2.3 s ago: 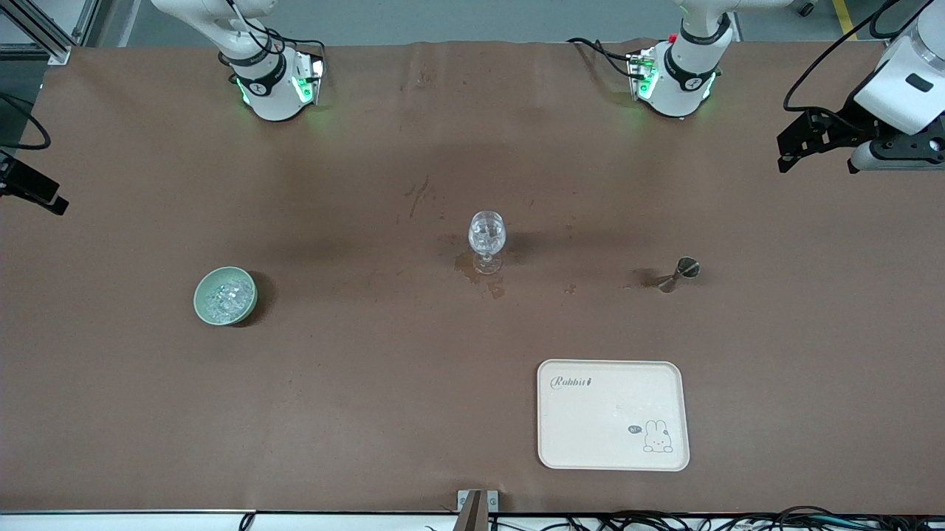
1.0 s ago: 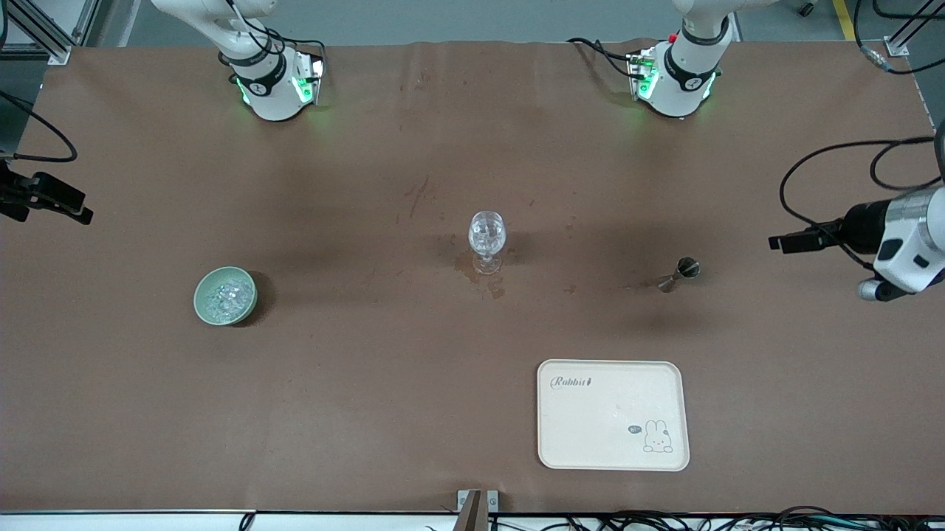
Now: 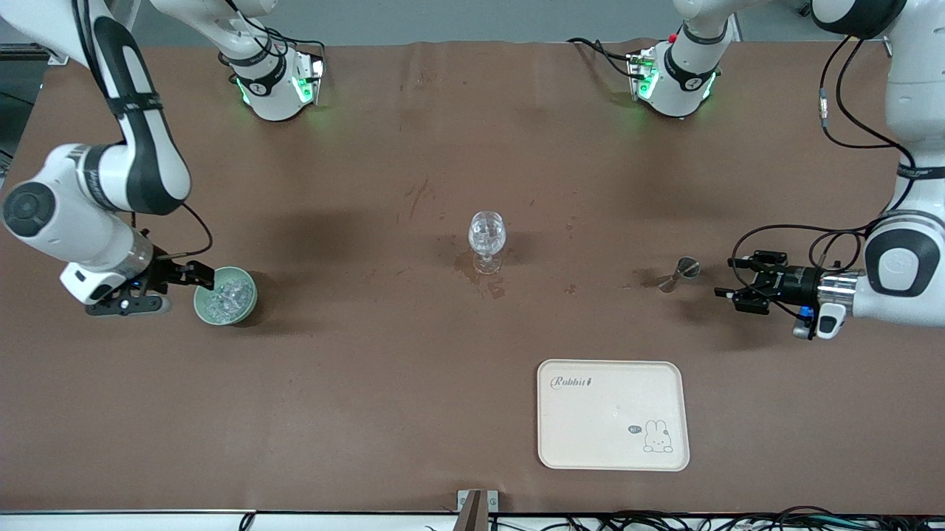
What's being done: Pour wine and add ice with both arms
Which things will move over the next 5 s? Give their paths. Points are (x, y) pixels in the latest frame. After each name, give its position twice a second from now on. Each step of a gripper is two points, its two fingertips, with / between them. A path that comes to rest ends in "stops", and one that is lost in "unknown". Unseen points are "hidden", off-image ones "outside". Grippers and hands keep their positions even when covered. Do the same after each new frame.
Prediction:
metal jigger: (679, 274) (679, 274) (679, 274) (679, 274) (679, 274) (678, 274) (657, 273) (613, 257) (559, 235) (506, 213) (499, 214)
robot's left gripper: (715, 291)/(727, 263) (692, 294)/(699, 269) (677, 290)/(683, 267) (673, 282)/(679, 264) (670, 281)/(675, 265) (668, 277)/(670, 268) (651, 279)/(654, 271) (610, 260)/(614, 251) (543, 235)/(548, 225) (513, 223)/(518, 214) (521, 230)/(524, 221)
robot's right gripper: (166, 289)/(209, 286) (195, 298)/(230, 292) (212, 298)/(234, 294) (216, 295)/(235, 292) (218, 295)/(235, 292) (220, 297)/(234, 294) (220, 296)/(235, 294) (223, 294)/(233, 292) (207, 292)/(218, 291) (178, 299)/(190, 298) (144, 297)/(157, 297)

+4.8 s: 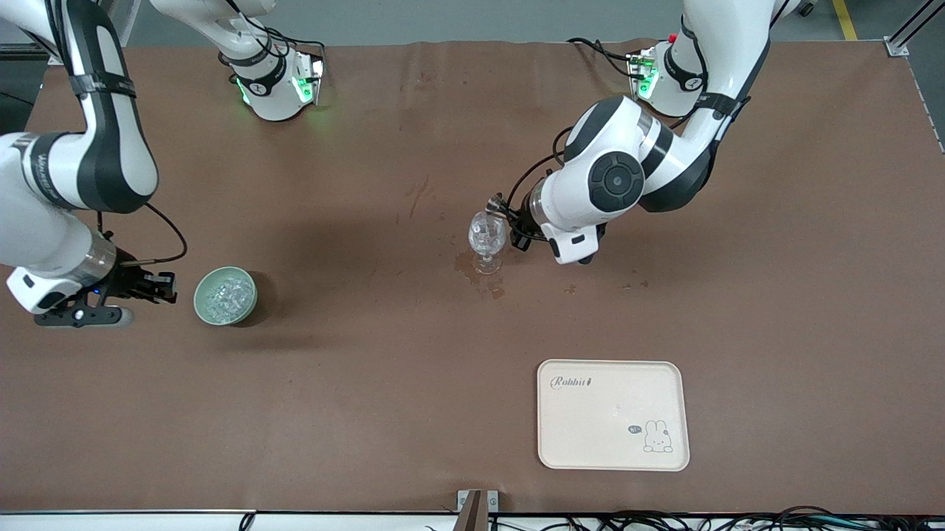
metal jigger: (498, 211) (502, 218) (505, 221) (508, 225) (513, 229) (520, 234) (526, 251) (550, 297) (575, 342) (623, 377) (639, 386)
robot's left gripper: (514, 225)/(518, 215) (520, 231)/(524, 222) (522, 233)/(525, 224) (520, 233)/(523, 223) (518, 234)/(522, 225) (518, 238)/(523, 230) (519, 246)/(524, 238) (551, 287)/(554, 277) (589, 353)/(589, 342) (620, 383)/(617, 373) (635, 394)/(631, 384)
robot's right gripper: (159, 299)/(172, 298) (115, 285)/(129, 286) (32, 217)/(49, 218) (25, 200)/(42, 202) (28, 198)/(45, 200) (28, 198)/(44, 200) (36, 199)/(53, 200) (85, 192)/(100, 194) (249, 198)/(262, 202) (396, 223)/(407, 229) (461, 220)/(471, 227)

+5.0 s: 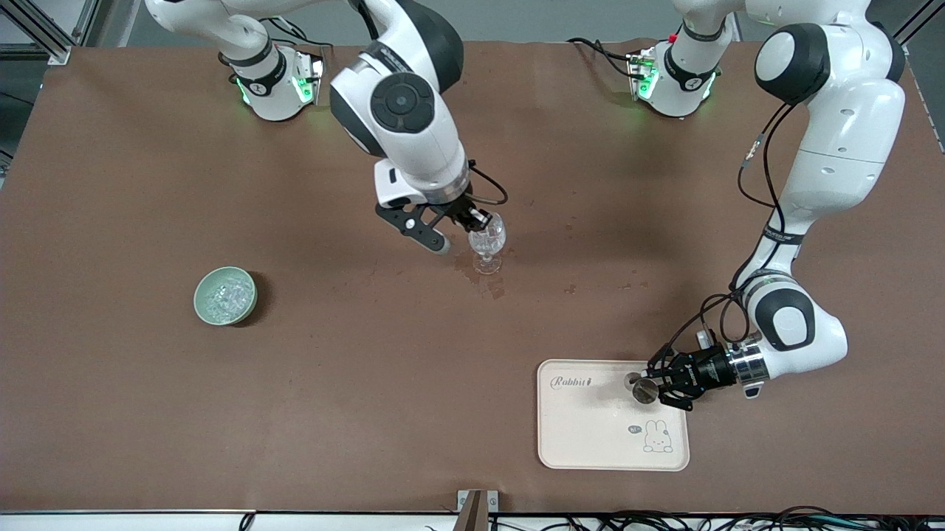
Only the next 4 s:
robot's left gripper: (634, 394)/(631, 384) (631, 396)/(627, 386) (638, 405)/(628, 378) (668, 401)/(657, 359) (708, 381)/(709, 337) (720, 343)/(757, 320) (761, 276)/(821, 274) (786, 204)/(856, 209) (776, 162)/(842, 169)
robot's right gripper: (460, 220)/(470, 226) (474, 220)/(485, 226) (478, 218)/(488, 224) (480, 222)/(490, 228) (478, 221)/(491, 229) (466, 219)/(495, 236) (373, 205)/(417, 232) (206, 214)/(255, 244) (66, 202)/(127, 222)

